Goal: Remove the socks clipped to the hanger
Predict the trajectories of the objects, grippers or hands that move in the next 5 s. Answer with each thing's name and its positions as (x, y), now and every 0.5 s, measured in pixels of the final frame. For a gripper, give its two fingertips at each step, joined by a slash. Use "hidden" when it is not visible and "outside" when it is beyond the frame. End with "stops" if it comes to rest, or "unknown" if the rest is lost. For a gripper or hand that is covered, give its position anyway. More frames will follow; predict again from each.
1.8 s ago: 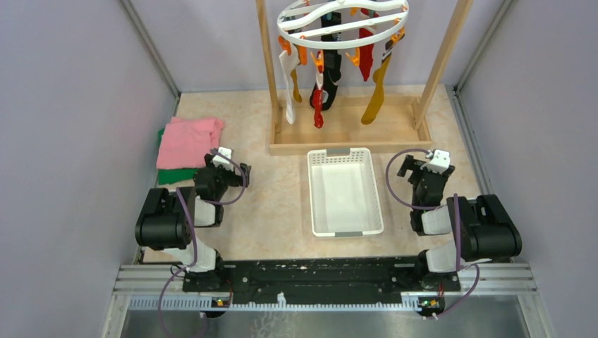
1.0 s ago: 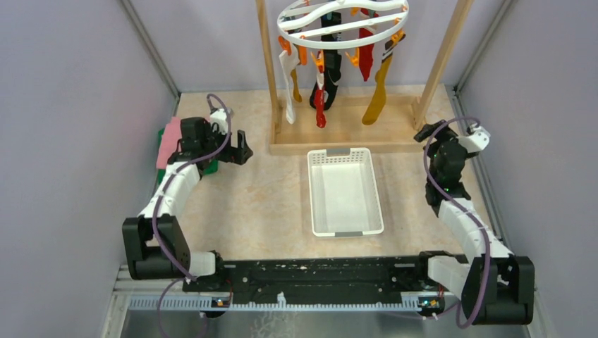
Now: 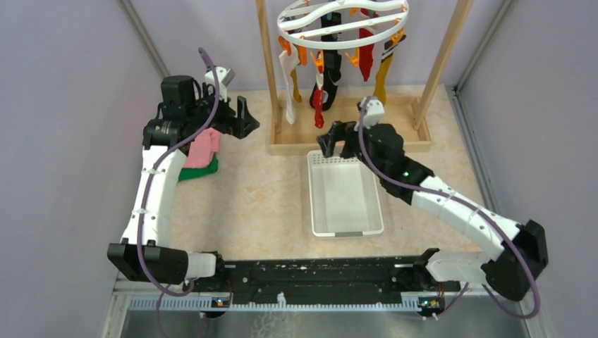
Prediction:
red sock with white cuff: (320, 99) (319, 97) (317, 104) (305, 111) (296, 117) (294, 113) (296, 106) (302, 112) (306, 115) stops
robot's left gripper: (235, 113)/(257, 123) (245, 122)/(264, 130) (258, 127)/(275, 134) (273, 122)/(286, 128) (282, 120)/(290, 122) (289, 119)/(290, 119) (290, 114)/(290, 114) (298, 118)/(298, 118) (303, 121)/(303, 121) stops
robot's right gripper: (318, 137)/(344, 132) (308, 114)/(321, 111) (309, 111)/(309, 111) (295, 130)/(295, 130) (289, 135)/(289, 135) (287, 138)/(287, 137) (289, 124)/(304, 116) (298, 73)/(322, 66) (299, 70)/(318, 65) (307, 61)/(317, 58) (311, 54)/(315, 54)

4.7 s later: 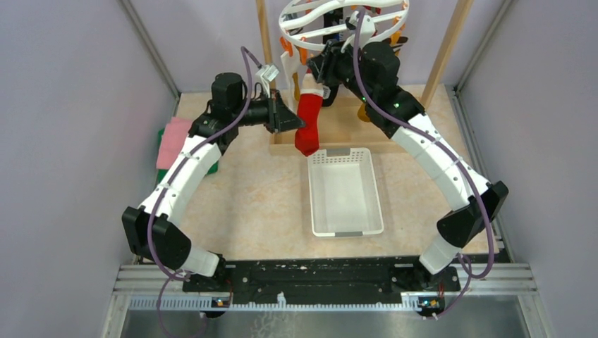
red sock with white cuff: (309, 116) (310, 121) (323, 168) (339, 198) stops
white sock: (291, 78) (290, 78) (292, 80) (302, 90) (325, 103) (317, 93) (328, 95) (345, 97) (331, 103) (324, 107) (322, 110)
mustard sock with striped cuff: (296, 75) (296, 74) (297, 76) (297, 76) (295, 82) (291, 74) (295, 80) (301, 91) (296, 84) stops
black sock: (331, 60) (331, 62) (327, 64) (322, 62) (306, 58) (300, 58) (300, 61) (302, 64) stops
robot's left gripper: (305, 123)/(305, 123) (307, 125)/(307, 125) (334, 155)/(334, 155) (317, 171)/(328, 187) (286, 120)/(303, 132) (310, 103)/(321, 113) (309, 99)/(320, 108) (307, 106)/(319, 114) (305, 106)/(317, 115) (301, 111)/(313, 120) (300, 102)/(309, 108)
robot's right gripper: (308, 60)/(318, 58) (314, 51)/(315, 51) (322, 53)/(325, 53) (327, 56)/(329, 56) (366, 52)/(368, 52) (371, 51)/(373, 51) (362, 55)/(381, 59) (346, 104)/(367, 103) (333, 95)/(341, 92) (326, 95)/(326, 95) (323, 96)/(324, 96)

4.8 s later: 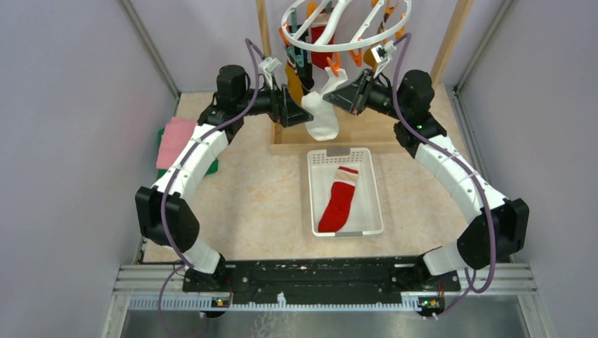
white sock: (322, 108) (321, 113) (321, 116) (321, 113) (323, 115) (324, 116) (325, 116) (327, 115) (321, 142) (343, 184) (347, 190)
mustard sock with striped cuff: (294, 83) (294, 82) (294, 82) (295, 82) (294, 80) (295, 79) (295, 81) (296, 83) (293, 82) (303, 90) (307, 90)
black sock: (304, 67) (304, 67) (303, 67) (303, 67) (302, 64) (301, 62) (302, 66) (302, 67) (301, 70) (294, 72) (289, 74)
robot's left gripper: (301, 108)/(312, 116) (305, 101)/(310, 106) (308, 111)/(309, 111) (313, 112)/(313, 112) (319, 117)/(319, 117) (320, 115)/(320, 115) (324, 117)/(324, 117) (322, 118)/(322, 118) (323, 121)/(323, 121) (334, 155)/(342, 165) (295, 130)/(309, 143)
robot's right gripper: (324, 95)/(324, 95) (322, 102)/(322, 102) (321, 105)/(322, 105) (325, 74)/(339, 71) (321, 64)/(335, 62) (313, 69)/(328, 65) (313, 75)/(328, 69) (319, 62)/(330, 58) (326, 57)/(330, 56) (339, 56)/(343, 55) (357, 56)/(360, 56)

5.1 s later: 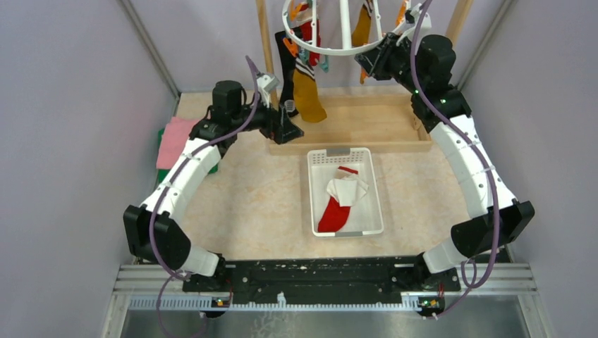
mustard sock with striped cuff: (307, 90) (318, 97) (327, 95) (322, 100) (320, 103) (320, 106) (321, 108) (321, 110) (325, 118) (326, 111) (327, 123)
black sock: (288, 74) (290, 82) (290, 93) (292, 92) (292, 90) (292, 89) (291, 88) (289, 80) (293, 91) stops
robot's left gripper: (289, 121)/(304, 133) (297, 103)/(311, 113) (305, 94)/(317, 106) (315, 97)/(317, 100) (314, 104)/(314, 104) (320, 105)/(320, 105) (321, 107)/(321, 107) (321, 106)/(321, 106) (323, 111)/(323, 111) (327, 114)/(327, 114) (327, 116)/(327, 116)
robot's right gripper: (358, 55)/(362, 55) (367, 47)/(371, 48) (380, 34)/(384, 35) (370, 51)/(379, 53) (354, 74)/(377, 77) (319, 75)/(339, 70) (311, 69)/(328, 64) (306, 66)/(318, 63) (314, 76)/(332, 76) (313, 60)/(327, 60) (318, 57)/(319, 58)

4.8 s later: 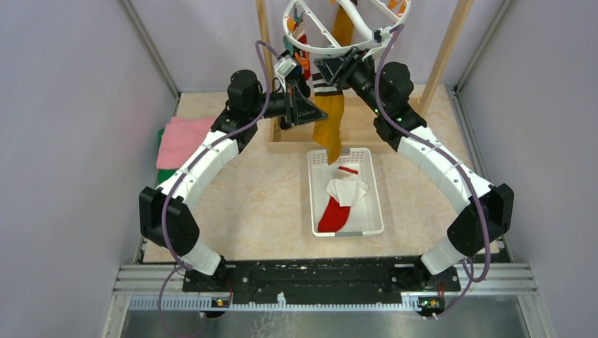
mustard sock with striped cuff: (328, 116) (326, 133) (340, 183) (335, 188) stops
black sock: (293, 90) (295, 94) (305, 86) (310, 92) (312, 96) (310, 97) (308, 100) (312, 106) (316, 113) (317, 121) (318, 131)
robot's left gripper: (327, 115)/(327, 115) (328, 121)/(328, 121) (341, 159)/(349, 169) (290, 115)/(304, 124) (301, 105)/(314, 113) (315, 108)/(322, 111) (314, 108)/(314, 108) (320, 121)/(320, 121) (324, 126)/(324, 126) (327, 123)/(327, 123) (299, 129)/(312, 132)
robot's right gripper: (315, 60)/(322, 61) (322, 52)/(325, 53) (347, 54)/(350, 54) (359, 50)/(362, 50) (361, 49)/(364, 49) (360, 48)/(363, 49) (356, 47)/(374, 51) (336, 122)/(357, 119) (314, 140)/(338, 133) (317, 129)/(319, 129) (327, 129)/(327, 129)

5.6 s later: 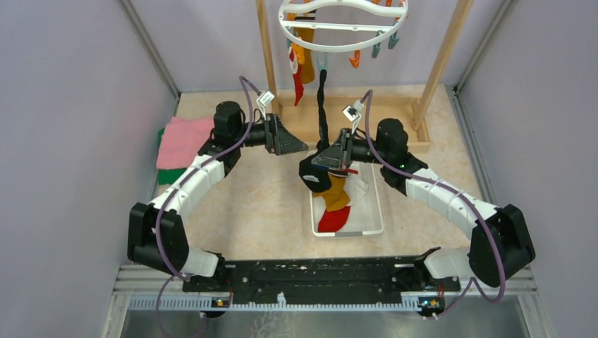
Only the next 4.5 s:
black sock: (319, 142) (314, 142) (314, 141) (321, 128) (322, 127) (320, 127) (320, 126) (321, 126) (323, 127) (330, 142)
robot's left gripper: (301, 143)/(307, 146) (313, 143)/(315, 144) (321, 129)/(322, 130) (322, 128)/(322, 128) (323, 126)/(323, 126) (324, 125)/(324, 125) (323, 126)/(323, 126) (323, 125)/(323, 125) (327, 128)/(327, 128) (331, 132)/(331, 132)
robot's right gripper: (312, 160)/(312, 160) (306, 163)/(306, 163) (306, 169)/(306, 169) (307, 154)/(315, 148) (313, 98)/(330, 88) (306, 76)/(326, 69) (312, 69)/(334, 64) (315, 61)/(335, 57) (315, 59)/(328, 58) (322, 53)/(324, 53)

